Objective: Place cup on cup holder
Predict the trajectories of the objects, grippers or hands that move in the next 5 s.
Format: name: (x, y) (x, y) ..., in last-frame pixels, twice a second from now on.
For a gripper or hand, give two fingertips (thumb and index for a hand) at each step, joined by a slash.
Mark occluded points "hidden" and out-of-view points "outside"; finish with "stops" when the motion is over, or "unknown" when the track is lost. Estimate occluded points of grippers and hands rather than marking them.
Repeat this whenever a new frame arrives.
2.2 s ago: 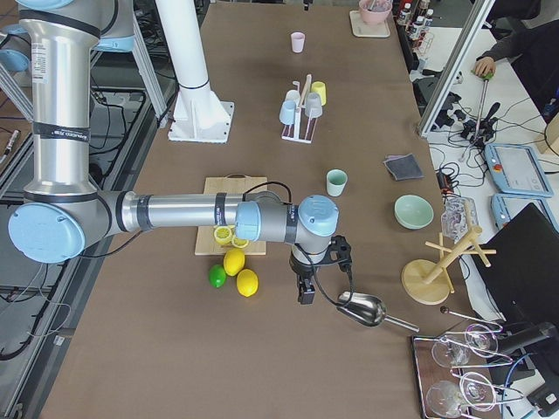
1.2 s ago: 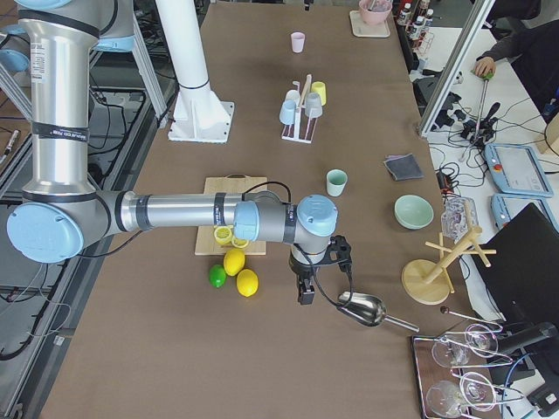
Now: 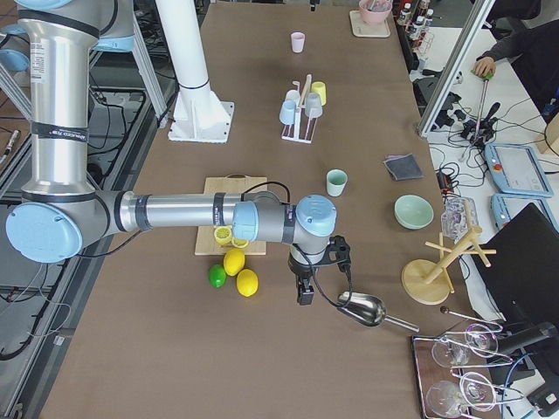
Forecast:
human hand: (493, 73)/(482, 76) (493, 73)/(482, 76) (516, 66)/(507, 70) (541, 57)/(534, 64) (554, 50)/(549, 56) outside outside outside outside outside outside
robot's left gripper: (317, 4)/(312, 11) (326, 5)/(321, 12) (333, 5)/(329, 12) (334, 5)/(331, 13) (333, 5)/(331, 13) (336, 7)/(333, 14) (340, 11)/(338, 19) (334, 21)/(331, 31) (327, 28)/(323, 40) (320, 31)/(313, 42) (311, 31)/(304, 40)
robot's right gripper: (296, 270)/(301, 300) (297, 269)/(302, 299) (297, 269)/(303, 298) (314, 252)/(320, 280) (321, 214)/(329, 238) (330, 185)/(338, 207) (338, 165)/(345, 185) (359, 157)/(366, 175) (361, 171)/(370, 188) (357, 176)/(364, 193) (349, 175)/(354, 193)

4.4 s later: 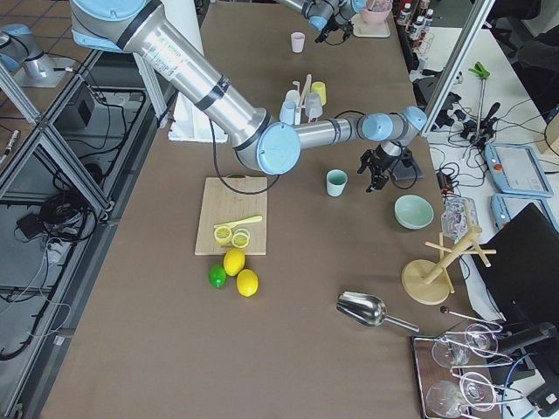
mint green cup: (336, 182) (336, 182) (336, 182) (336, 183) (335, 183) (335, 183) (346, 177) (359, 155) (369, 138) (373, 133) (377, 129)
pink cup: (298, 42) (298, 42) (298, 42) (298, 42) (298, 42) (298, 42) (298, 42) (300, 41) (305, 42) (317, 45) (326, 47)
robot's left gripper: (321, 31)/(314, 41) (313, 31)/(306, 41) (309, 30)/(301, 40) (309, 32)/(299, 40) (308, 35)/(297, 41) (304, 37)/(294, 42) (300, 36)/(291, 42) (297, 36)/(290, 41) (304, 35)/(298, 40) (322, 45)/(316, 49) (324, 46)/(319, 49)
robot's right gripper: (358, 174)/(366, 191) (350, 176)/(356, 193) (340, 178)/(344, 195) (335, 177)/(338, 194) (331, 179)/(336, 195) (330, 182)/(334, 196) (341, 177)/(345, 189) (354, 158)/(358, 171) (368, 136)/(375, 149) (381, 124)/(389, 138) (380, 120)/(389, 134)

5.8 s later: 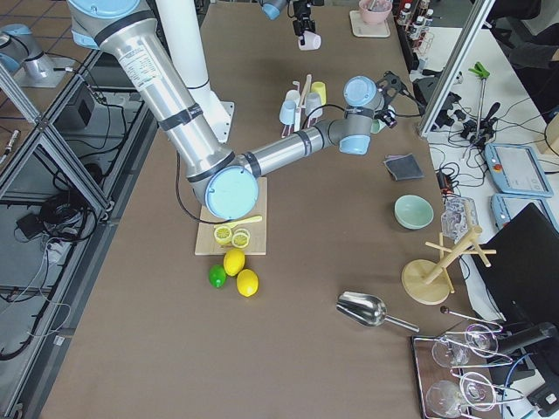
mint green cup: (375, 124) (361, 112) (346, 101) (336, 94) (329, 92) (324, 91) (320, 92) (317, 96) (315, 100) (314, 111) hidden
pink cup: (309, 41) (302, 45) (296, 48) (294, 54) (296, 61) (299, 67) (302, 71) (303, 74) (303, 76) (300, 83) (299, 86)
robot's left gripper: (311, 46)/(303, 46) (304, 50)/(294, 50) (299, 53)/(289, 55) (298, 56)/(289, 60) (301, 64)/(292, 70) (306, 69)/(298, 75) (307, 74)/(299, 80) (307, 76)/(299, 83) (306, 78)/(299, 84) (307, 77)/(297, 86) (307, 71)/(296, 80)
robot's right gripper: (378, 109)/(390, 121) (362, 95)/(374, 107) (344, 87)/(355, 99) (328, 88)/(340, 98) (323, 83)/(336, 92) (318, 84)/(330, 93) (315, 86)/(328, 95) (314, 89)/(327, 98) (313, 90)/(326, 99) (315, 87)/(332, 100) (327, 86)/(345, 99)

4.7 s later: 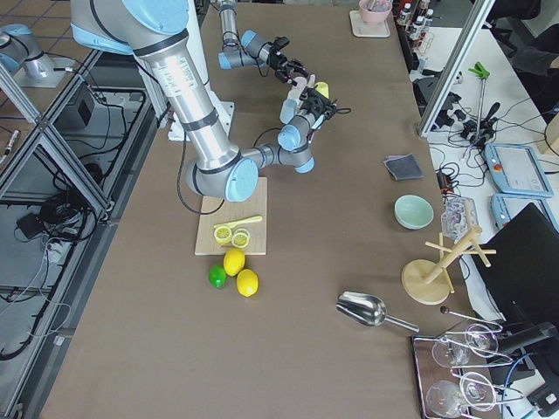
robot's left gripper: (307, 76)/(297, 85) (306, 66)/(295, 74) (317, 51)/(307, 60) (329, 24)/(324, 33) outside outside outside outside stops
robot's right gripper: (318, 86)/(335, 99) (334, 81)/(351, 94) (348, 55)/(363, 70) (352, 76)/(364, 91) (350, 132)/(357, 147) (337, 200)/(347, 217) (321, 255)/(325, 284) (319, 293)/(322, 325) (326, 284)/(326, 315) (325, 272)/(322, 302) (321, 274)/(318, 305)

